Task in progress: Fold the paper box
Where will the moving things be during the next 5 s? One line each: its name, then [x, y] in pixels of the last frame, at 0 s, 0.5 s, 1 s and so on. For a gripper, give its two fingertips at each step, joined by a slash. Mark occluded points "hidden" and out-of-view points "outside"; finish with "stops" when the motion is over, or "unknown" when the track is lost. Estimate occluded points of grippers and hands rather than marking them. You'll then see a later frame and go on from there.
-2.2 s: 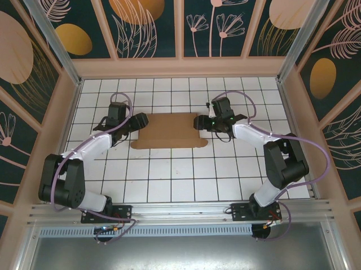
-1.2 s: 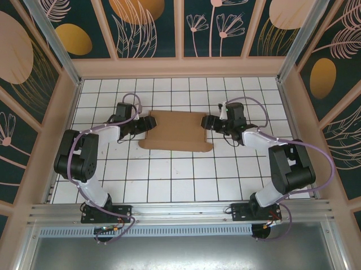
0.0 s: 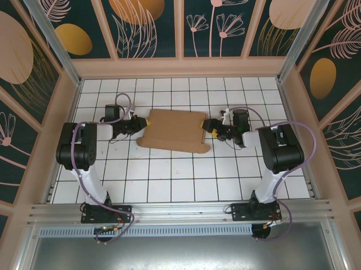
brown cardboard box: [174, 132] [174, 131] [174, 131] [173, 131] [170, 130] [172, 129] [175, 130] [175, 130] [173, 130] [173, 127] [181, 126]
robot's left gripper: [148, 124]/[148, 124] [143, 124]/[147, 121] [147, 121]/[152, 114] [156, 141]/[161, 131] [156, 142]/[159, 134] [150, 130]/[156, 125] [163, 126]/[175, 133] [169, 135]/[173, 151] [166, 133]/[167, 145] [167, 129]/[166, 136] [173, 122]/[173, 133]
robot's right gripper: [201, 126]/[208, 131] [196, 130]/[200, 134] [196, 132]/[199, 137] [192, 134]/[196, 139] [188, 134]/[191, 140] [192, 132]/[194, 139] [197, 132]/[199, 139] [198, 132]/[200, 139] [198, 132]/[199, 139] [198, 127]/[199, 140] [222, 123]/[226, 133]

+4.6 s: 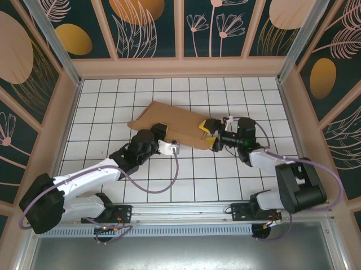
brown cardboard box: [173, 126] [183, 126] [184, 143] [185, 144] [185, 143] [185, 142] [185, 142] [185, 142] [185, 142] [185, 141] [183, 137]
robot's left gripper: [167, 127]/[167, 134] [174, 123]/[175, 133] [182, 137]/[182, 148] [183, 131]/[185, 146] [180, 133]/[183, 148] [181, 120]/[186, 141] [164, 97]/[179, 117] [138, 120]/[149, 133] [141, 125]/[149, 135] [144, 126]/[148, 130] [147, 125]/[148, 126]
robot's right gripper: [200, 126]/[202, 139] [221, 125]/[225, 134] [218, 130]/[224, 138] [219, 127]/[227, 136] [221, 112]/[231, 117] [217, 107]/[228, 110] [219, 102]/[229, 100] [214, 122]/[220, 108] [219, 131]/[224, 119] [221, 126]/[224, 120] [221, 124]/[221, 124]

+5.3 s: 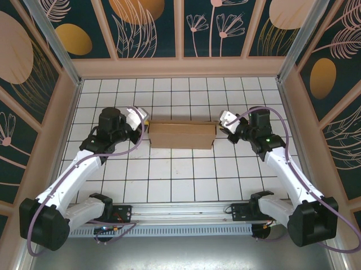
robot's right gripper: [219, 125]/[219, 124] [217, 126]/[218, 124] [217, 122]/[217, 121] [214, 119]/[214, 119] [213, 114]/[213, 114] [213, 116]/[213, 116] [214, 119]/[214, 119] [214, 119]/[214, 119] [214, 119]/[214, 119] [214, 124]/[214, 124] [211, 123]/[220, 122]

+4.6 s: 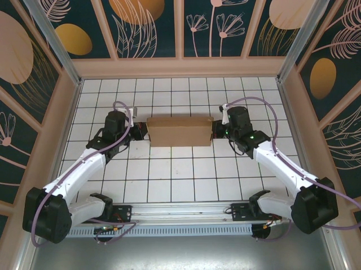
brown cardboard box: [180, 132] [179, 132] [178, 133] [178, 133] [177, 133] [177, 133] [176, 131] [177, 117] [180, 108] [180, 117] [181, 127]
robot's left gripper: [146, 126]/[146, 126] [143, 126]/[143, 126] [142, 126]/[143, 126] [134, 129]/[143, 129] [138, 120]/[148, 118] [142, 128]/[147, 126] [144, 127]/[147, 126] [143, 116]/[145, 115] [148, 103]/[151, 102] [147, 130]/[152, 128] [149, 130]/[157, 127]
robot's right gripper: [214, 124]/[214, 124] [210, 121]/[220, 120] [207, 122]/[214, 123] [207, 124]/[214, 124] [207, 124]/[214, 124] [206, 128]/[213, 128] [204, 126]/[211, 128] [205, 105]/[210, 107] [208, 97]/[212, 98] [206, 124]/[212, 125] [209, 129]/[217, 130]

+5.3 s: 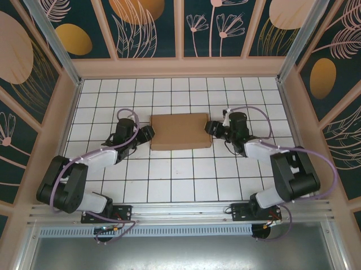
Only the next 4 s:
brown cardboard box: [181, 132] [180, 127] [180, 121] stops
robot's left gripper: [144, 133]/[152, 130] [151, 126]/[155, 125] [148, 124]/[158, 120] [118, 101]/[137, 99] [94, 132]/[115, 128] [95, 127]/[116, 123] [95, 123]/[116, 119] stops
robot's right gripper: [207, 125]/[215, 127] [205, 122]/[209, 124] [203, 118]/[212, 122] [221, 96]/[239, 99] [240, 110]/[260, 114] [245, 127]/[264, 130] [246, 120]/[265, 124] stops

